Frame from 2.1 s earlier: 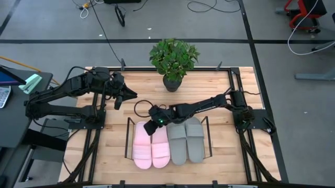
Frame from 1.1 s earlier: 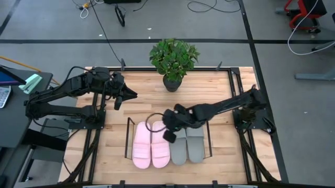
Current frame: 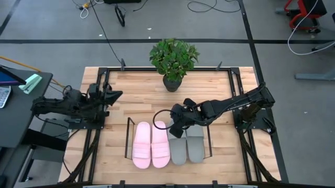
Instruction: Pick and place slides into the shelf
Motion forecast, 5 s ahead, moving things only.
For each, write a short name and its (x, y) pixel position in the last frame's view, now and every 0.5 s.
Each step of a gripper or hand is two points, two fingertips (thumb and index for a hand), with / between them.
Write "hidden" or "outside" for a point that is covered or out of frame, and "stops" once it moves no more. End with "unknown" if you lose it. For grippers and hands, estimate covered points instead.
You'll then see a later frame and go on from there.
robot's left gripper: (124, 92)/(124, 93) (122, 95)/(122, 96) (125, 97)/(125, 97) (127, 102)/(127, 102) (129, 105)/(129, 105) (129, 106)/(129, 106) (131, 111)/(131, 111) stops
robot's right gripper: (173, 117)/(173, 117) (173, 118)/(173, 118) (173, 117)/(173, 117) (173, 117)/(173, 117) (173, 118)/(173, 118) (173, 118)/(173, 118) (173, 118)/(173, 118) (181, 120)/(181, 120) (200, 109)/(200, 109) (218, 117)/(218, 117) (215, 118)/(215, 118)

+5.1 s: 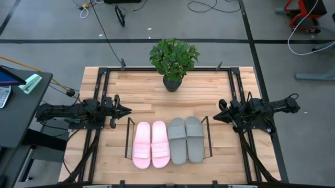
robot's right gripper: (214, 118)/(214, 118) (211, 116)/(211, 116) (210, 112)/(210, 112) (209, 109)/(209, 109) stops

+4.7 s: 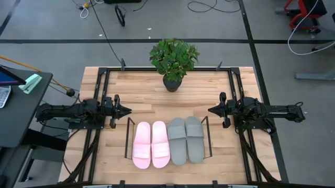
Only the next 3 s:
human hand: outside outside outside (1, 187)/(5, 185) (1, 184)/(6, 184) (2, 180)/(6, 182) (2, 180)/(6, 182)

